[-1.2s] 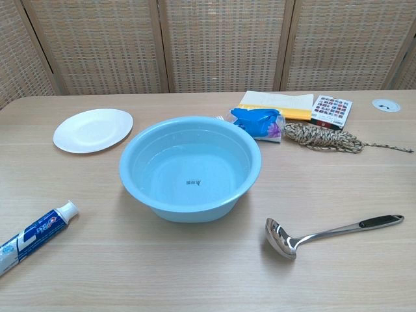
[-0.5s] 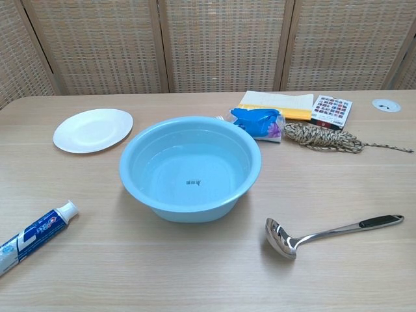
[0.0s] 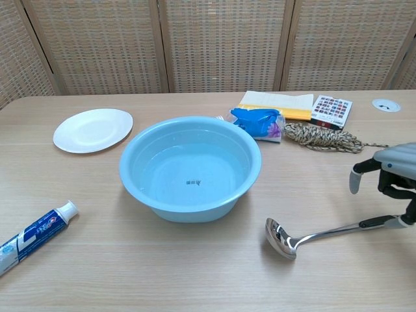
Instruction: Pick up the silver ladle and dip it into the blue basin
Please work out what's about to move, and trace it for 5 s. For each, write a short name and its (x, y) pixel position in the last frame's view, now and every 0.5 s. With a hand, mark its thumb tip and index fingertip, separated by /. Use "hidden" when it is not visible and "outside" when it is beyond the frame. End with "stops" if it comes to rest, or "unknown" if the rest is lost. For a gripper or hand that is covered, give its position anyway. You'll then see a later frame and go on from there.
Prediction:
silver ladle with black handle: (324, 235) (324, 235) (324, 235) (324, 235) (324, 235) (332, 244) (343, 257) (334, 235) (312, 183) (236, 146) (195, 135)
grey five-fingered robot hand: (386, 224)/(354, 192) (368, 226)/(350, 206) (368, 230)/(354, 216) (369, 232)/(357, 219) (367, 232)/(359, 222) (376, 234)/(366, 224) (394, 228)/(381, 218) (392, 206)/(379, 197) (371, 154)/(357, 146) (288, 115)/(279, 108) (237, 99)/(229, 92)

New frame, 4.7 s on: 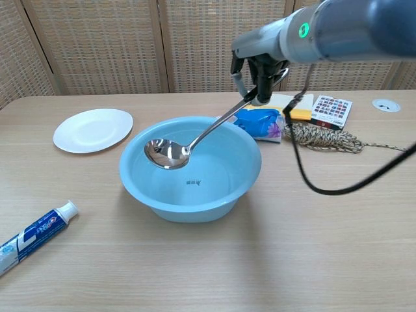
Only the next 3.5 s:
silver ladle with black handle: (203, 135) (189, 135) (209, 132) (222, 150) (223, 166) (223, 151) (223, 135) (225, 124)
grey five-fingered robot hand: (252, 102)/(245, 96) (227, 97)/(219, 90) (237, 90)/(228, 84) (246, 116)/(237, 111) (259, 132)/(250, 126) (263, 114)/(255, 108) (267, 97)/(260, 90) (269, 88)/(262, 79)

